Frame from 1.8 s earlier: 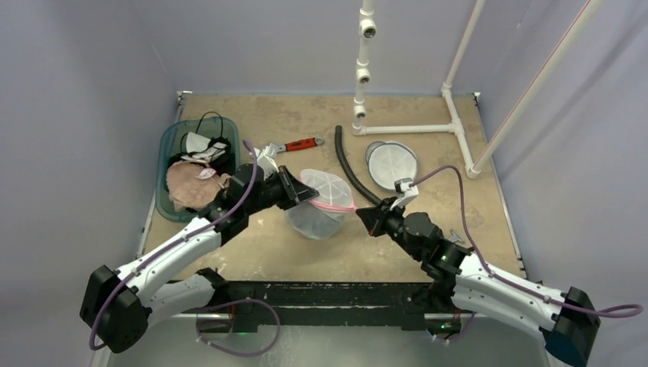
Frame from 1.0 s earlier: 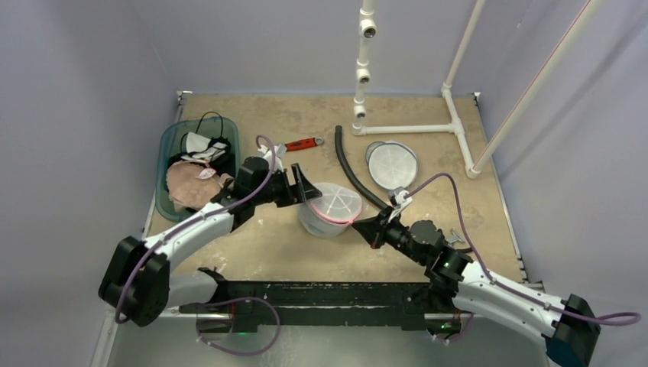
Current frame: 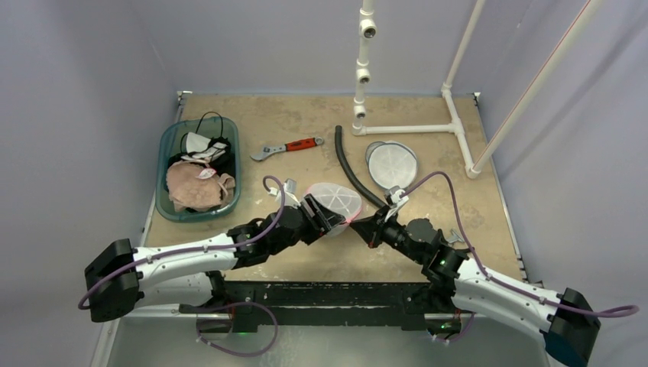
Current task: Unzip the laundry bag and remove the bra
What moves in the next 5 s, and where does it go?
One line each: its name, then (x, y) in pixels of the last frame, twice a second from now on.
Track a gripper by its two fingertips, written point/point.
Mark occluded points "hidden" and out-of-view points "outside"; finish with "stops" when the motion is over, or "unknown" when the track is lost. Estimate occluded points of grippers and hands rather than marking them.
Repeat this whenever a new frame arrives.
white mesh laundry bag with pink zipper: (332, 209) (329, 209) (325, 210) (326, 206) (332, 196) (333, 201) (332, 201) (332, 200) (330, 201) (328, 199) (327, 196)
robot's left gripper: (331, 226)/(343, 217) (332, 211)/(333, 211) (321, 200)/(322, 200) (317, 204)/(317, 204) (330, 184)/(331, 184) (305, 195)/(321, 193) (320, 221)/(336, 216) (328, 225)/(344, 215) (328, 207)/(329, 207) (320, 201)/(321, 200) (321, 197)/(322, 197)
robot's right gripper: (350, 223)/(350, 223) (348, 223)/(348, 223) (356, 216)/(356, 216) (359, 217)/(359, 217) (363, 213)/(363, 213) (356, 222)/(356, 222) (353, 221)/(353, 221) (351, 220)/(351, 220) (348, 222)/(348, 222) (350, 218)/(350, 218) (355, 212)/(355, 212)

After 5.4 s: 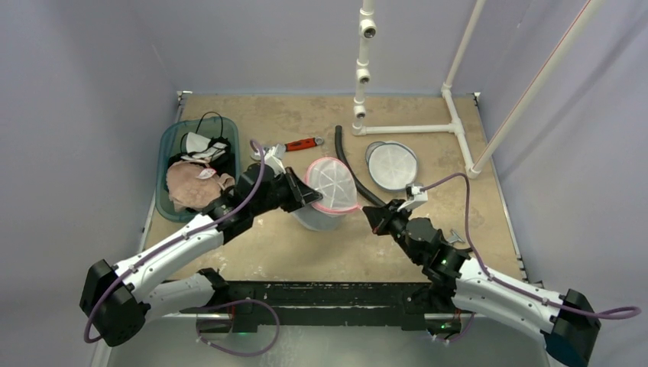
white mesh laundry bag with pink zipper: (326, 194) (332, 195) (335, 200) (334, 200) (333, 200) (331, 204) (330, 208) (327, 211) stops
robot's left gripper: (319, 195)/(320, 195) (316, 197)/(321, 196) (317, 204)/(333, 199) (336, 241)/(353, 232) (328, 219)/(342, 208) (328, 202)/(329, 202) (327, 208)/(330, 206) (302, 214)/(323, 208) (286, 202)/(308, 199) (278, 203)/(298, 199) (274, 206)/(294, 203)
robot's right gripper: (365, 206)/(365, 206) (367, 213)/(367, 213) (364, 216)/(364, 216) (364, 216)/(364, 216) (360, 217)/(360, 217) (362, 216)/(362, 216) (363, 215)/(364, 215) (354, 213)/(373, 208) (346, 212)/(364, 208) (341, 206)/(352, 204) (346, 201)/(346, 201)

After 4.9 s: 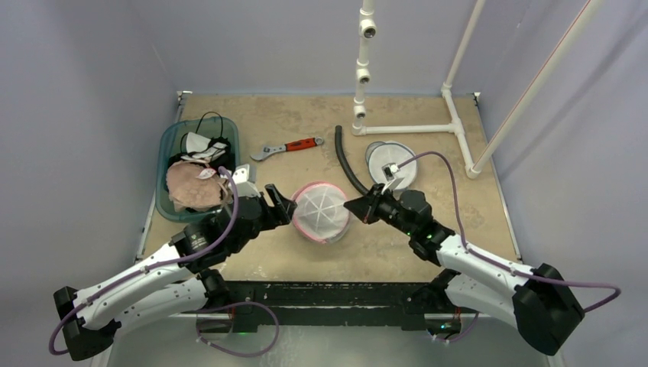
white mesh laundry bag with pink zipper: (322, 212) (324, 207) (323, 220) (327, 234) (329, 243) (329, 243) (329, 242) (328, 238) (327, 235) (316, 190) (344, 202)
red bra: hidden (315, 210) hidden hidden (319, 217) (319, 217) (318, 215) (315, 211) (312, 207) (303, 174) (339, 190)
robot's left gripper: (274, 206)/(294, 202) (271, 205)/(291, 201) (272, 199)/(294, 195) (263, 181)/(286, 177) (278, 189)/(304, 189) (286, 186)/(310, 187) (300, 171)/(321, 186) (315, 177)/(325, 194) (319, 185)/(319, 186) (305, 163)/(306, 163) (327, 173)/(327, 173)
robot's right gripper: (345, 203)/(345, 203) (346, 200)/(346, 200) (340, 227)/(340, 227) (335, 260)/(334, 238) (334, 224)/(347, 217) (336, 231)/(349, 227) (345, 236)/(357, 232) (346, 241)/(357, 236) (346, 242)/(357, 237) (351, 227)/(365, 225) (363, 222)/(377, 222)

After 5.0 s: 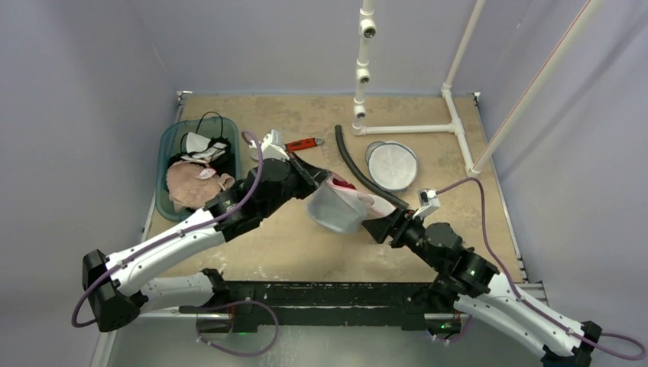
white mesh laundry bag with pink zipper: (346, 203) (327, 210) (322, 204) (320, 204) (325, 205) (330, 207) (334, 210) (336, 210) (337, 211) (338, 211) (344, 215)
red bra: (341, 191) (309, 213) (305, 211) (307, 211) (311, 209) (316, 208) (322, 213) (323, 213) stops
robot's left gripper: (328, 172)/(329, 171) (293, 218)/(294, 218) (271, 206)/(277, 203) (295, 199)/(305, 195) (296, 212)/(305, 209) (290, 213)/(304, 209) (301, 213)/(314, 209) (304, 215)/(320, 211) (311, 215)/(327, 214) (318, 214)/(320, 214) (320, 209)/(321, 209)
robot's right gripper: (363, 222)/(377, 222) (362, 222)/(377, 222) (341, 223)/(357, 221) (327, 209)/(342, 208) (331, 205)/(331, 205) (339, 202)/(339, 202) (345, 212)/(345, 212) (345, 213)/(345, 213) (347, 216)/(347, 216) (347, 216)/(348, 216) (348, 209)/(362, 207)

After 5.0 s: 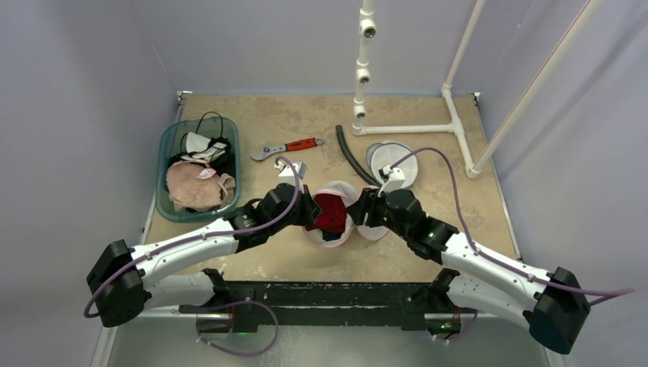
white mesh laundry bag with pink zipper: (344, 215) (348, 220) (351, 224) (351, 224) (353, 226) (354, 229) (355, 230) (357, 231) stops
red bra: (327, 214) (330, 221) (331, 223) (332, 222) (333, 225) (333, 229) (329, 216) (316, 176) (303, 135) (268, 122) (213, 131)
robot's left gripper: (320, 209)/(321, 209) (322, 217)/(323, 217) (323, 220)/(324, 220) (324, 219)/(325, 219) (325, 221)/(326, 221) (325, 229)/(326, 229) (324, 222)/(325, 223) (326, 201)/(327, 201) (310, 169)/(311, 170) (217, 110)/(218, 109) (197, 137)/(197, 136)
robot's right gripper: (348, 208)/(362, 206) (357, 200)/(358, 200) (353, 194)/(367, 192) (351, 207)/(366, 202) (356, 207)/(360, 206) (361, 203)/(361, 203) (362, 204)/(362, 204) (359, 206)/(375, 205) (373, 193)/(391, 194) (367, 209)/(383, 208) (361, 215)/(376, 213)

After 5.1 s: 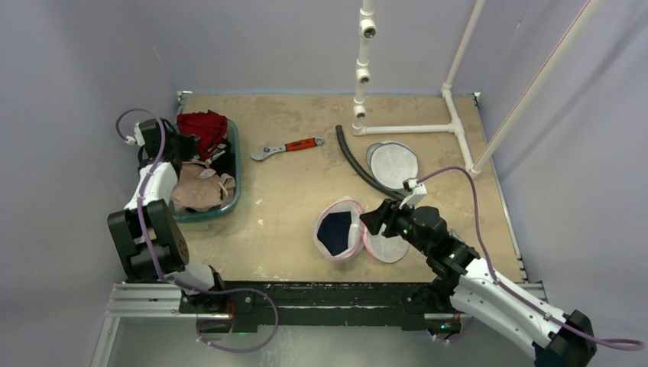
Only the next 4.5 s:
white mesh laundry bag with pink zipper: (360, 232) (360, 232) (360, 232) (360, 232) (358, 231) (354, 230) (354, 232) (353, 234) (346, 235) (345, 235)
red bra: (202, 133) (203, 146) stops
robot's left gripper: (198, 140)/(198, 139) (194, 165)/(196, 154) (181, 162)/(188, 137) (258, 155)/(280, 147) (304, 216)/(327, 221) (306, 225)/(309, 226) (311, 218)/(312, 219) (305, 225)/(306, 225) (298, 225)/(298, 225) (296, 228)/(296, 228)
robot's right gripper: (361, 215)/(375, 213) (361, 216)/(375, 214) (361, 215)/(375, 214) (360, 216)/(374, 214) (350, 226)/(364, 224) (361, 222)/(361, 222) (353, 218)/(366, 216) (324, 227)/(335, 220) (310, 232)/(325, 224) (307, 229)/(320, 223)

